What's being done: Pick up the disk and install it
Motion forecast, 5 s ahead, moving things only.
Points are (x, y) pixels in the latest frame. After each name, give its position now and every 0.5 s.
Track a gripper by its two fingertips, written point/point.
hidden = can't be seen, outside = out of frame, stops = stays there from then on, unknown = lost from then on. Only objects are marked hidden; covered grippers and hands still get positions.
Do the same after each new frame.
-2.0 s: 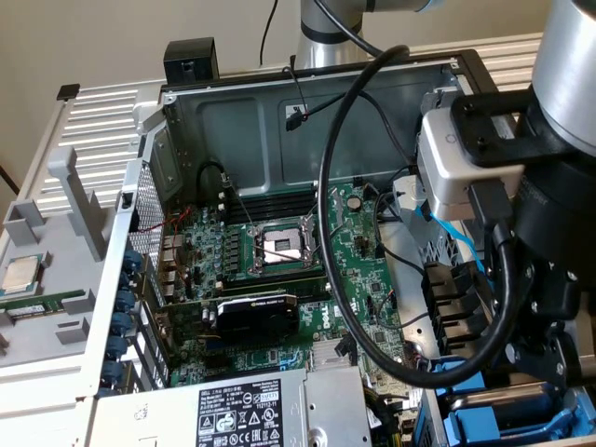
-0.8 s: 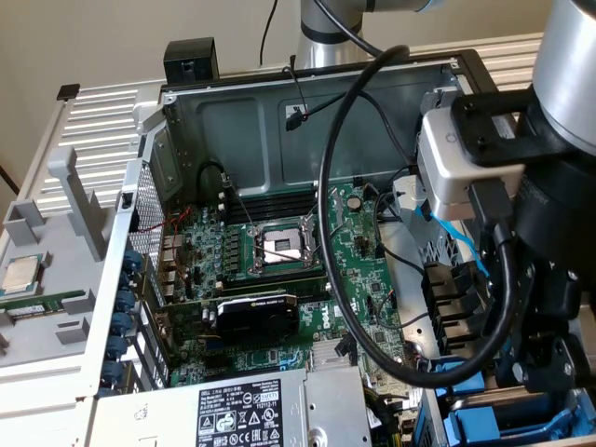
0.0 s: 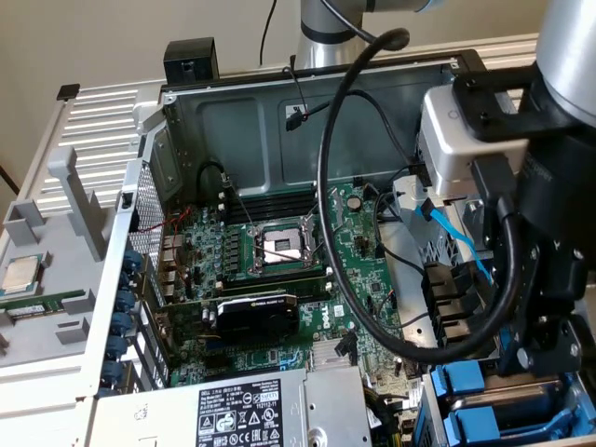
black two-finger robot gripper: (505, 372)/(489, 315) (509, 363)/(493, 306) (514, 354)/(497, 298) (519, 346)/(501, 289) (523, 337)/(505, 281) (523, 330)/(508, 281) (520, 323)/(509, 287) (518, 319)/(510, 294) (516, 315)/(512, 300) stops

